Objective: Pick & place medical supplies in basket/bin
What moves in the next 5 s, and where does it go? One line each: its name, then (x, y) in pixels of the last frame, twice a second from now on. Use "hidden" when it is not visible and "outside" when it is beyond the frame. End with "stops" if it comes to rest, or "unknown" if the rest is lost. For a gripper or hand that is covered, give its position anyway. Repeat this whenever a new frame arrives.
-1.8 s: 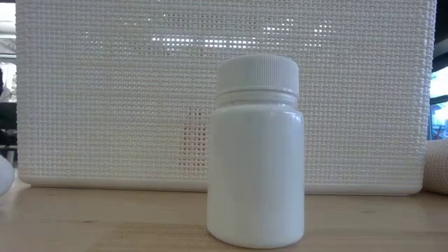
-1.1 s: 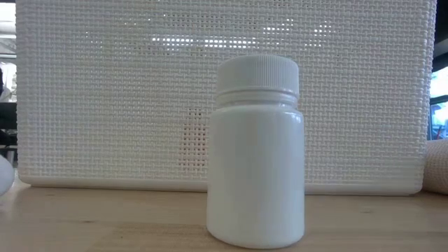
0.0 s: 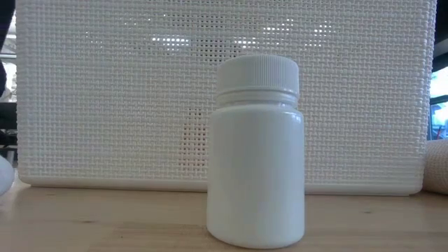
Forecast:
white woven plastic basket: (225, 94) (225, 94) (225, 94) (225, 94) (225, 94) (225, 94) (225, 94) (251, 97) (250, 97) (250, 97) (231, 97)

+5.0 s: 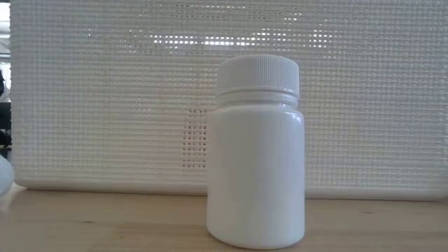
white woven plastic basket: (231, 97) (226, 96) (221, 95) (216, 94) stops

